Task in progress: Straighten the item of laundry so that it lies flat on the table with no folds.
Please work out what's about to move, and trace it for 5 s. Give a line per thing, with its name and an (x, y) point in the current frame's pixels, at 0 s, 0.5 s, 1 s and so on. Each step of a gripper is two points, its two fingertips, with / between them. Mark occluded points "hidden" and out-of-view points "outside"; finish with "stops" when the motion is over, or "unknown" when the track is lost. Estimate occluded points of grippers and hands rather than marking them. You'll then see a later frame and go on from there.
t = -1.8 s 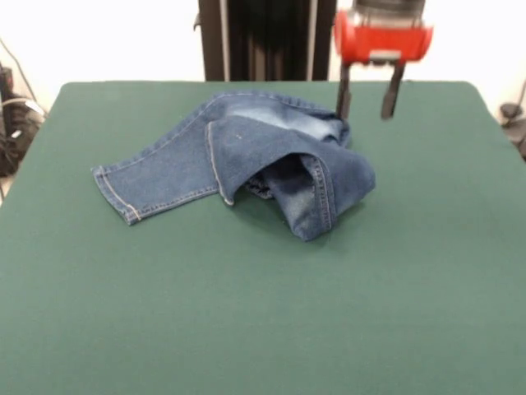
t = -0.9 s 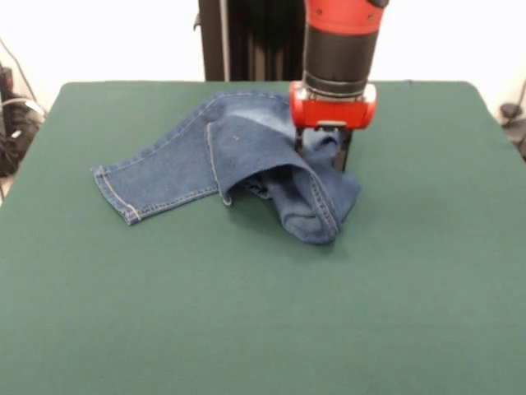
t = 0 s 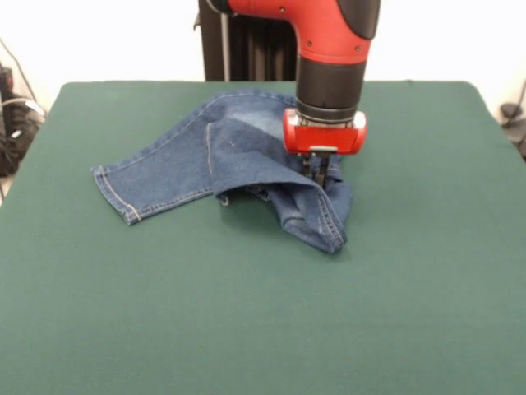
blue jeans: (244, 164) (244, 164) (247, 165) (252, 164) (258, 164) (269, 168) (280, 178) (284, 195) (283, 200) stops
gripper: (312, 193)/(312, 193) (314, 194)/(314, 194) (318, 192)/(318, 192) (356, 175)/(356, 175) (372, 168)/(372, 168) (395, 167)/(395, 167) (428, 192)/(428, 192) (427, 234)/(419, 234) (446, 243)/(407, 241) (452, 245)/(412, 244) (454, 243)/(414, 242)

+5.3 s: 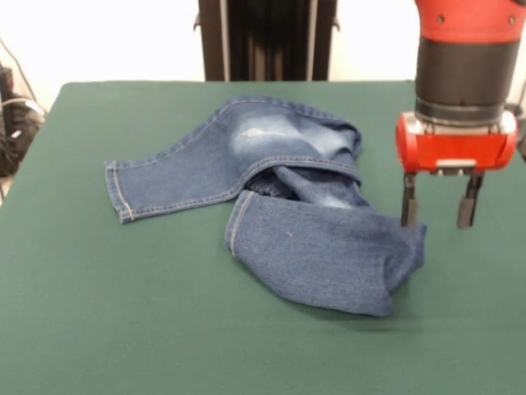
gripper: (458, 227)/(416, 225) (437, 196)/(392, 194) (430, 206)/(385, 204) (424, 212)/(381, 210) (407, 210)/(364, 207) (342, 206)/(303, 202) (296, 199)/(260, 194) (275, 205)/(241, 200) (280, 233)/(248, 229) (280, 241)/(257, 238) (265, 242)/(265, 242)

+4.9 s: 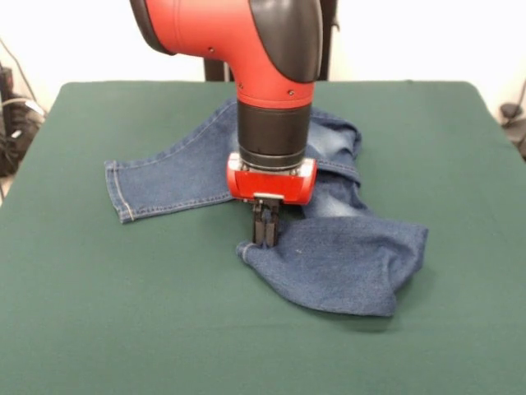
blue jeans: (285, 201) (285, 201) (289, 202) (296, 196) (300, 193) (312, 193) (320, 195) (320, 199) (321, 203) (324, 207) (324, 207)
gripper: (265, 242)/(265, 242) (265, 242)/(265, 242) (285, 235)/(285, 235) (374, 208)/(374, 208) (424, 208)/(424, 208) (492, 232)/(492, 232) outside outside outside outside outside

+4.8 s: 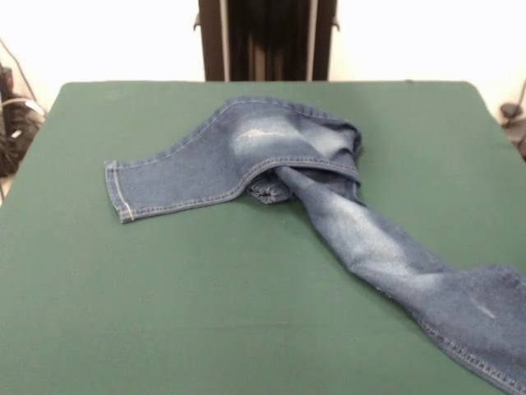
gripper: outside outside outside outside (519, 242)/(459, 232) (417, 226)/(368, 215) (360, 217)/(319, 207) (328, 219)/(291, 210) (300, 214)/(266, 205) (280, 212)/(248, 204) (255, 215)/(223, 207)

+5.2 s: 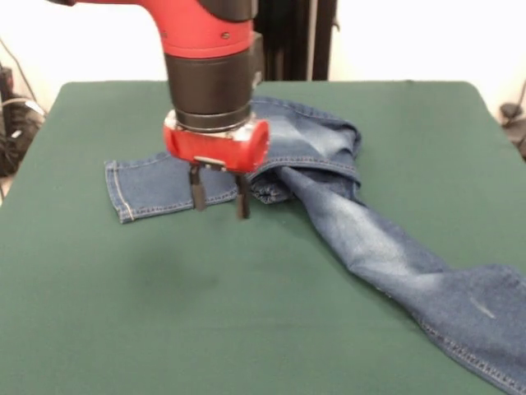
blue jeans: (324, 207) (324, 207) (324, 207) (324, 207) (324, 207) (324, 207) (324, 207) (324, 207) (323, 208) (324, 208) (344, 212)
gripper: (235, 215)/(204, 207) (184, 222)/(155, 213) (165, 223)/(137, 214) (180, 199)/(151, 192) (187, 162)/(159, 155) (169, 176)/(142, 170) (180, 204)/(154, 198) (179, 205)/(154, 199) (159, 205)/(159, 205) (163, 202)/(163, 202) (225, 164)/(225, 164)

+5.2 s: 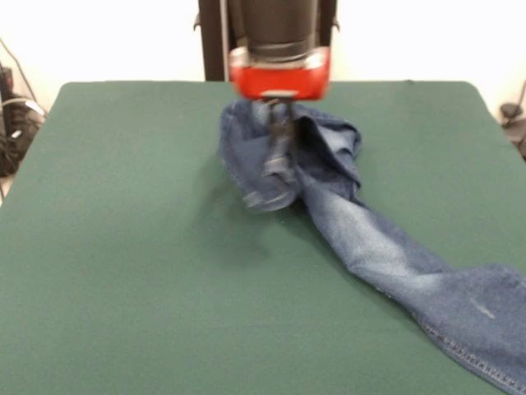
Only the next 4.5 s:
blue jeans: (352, 213) (365, 207) (372, 205) (376, 202) (382, 202) (387, 202) (391, 205) (393, 209) stops
gripper: (272, 150)/(272, 150) (391, 116)/(391, 116) (430, 101)/(430, 101) (457, 87)/(457, 87) (486, 78)/(486, 78) (517, 68)/(517, 68) outside outside/(524, 53) outside/(511, 59) (468, 106)/(434, 96)

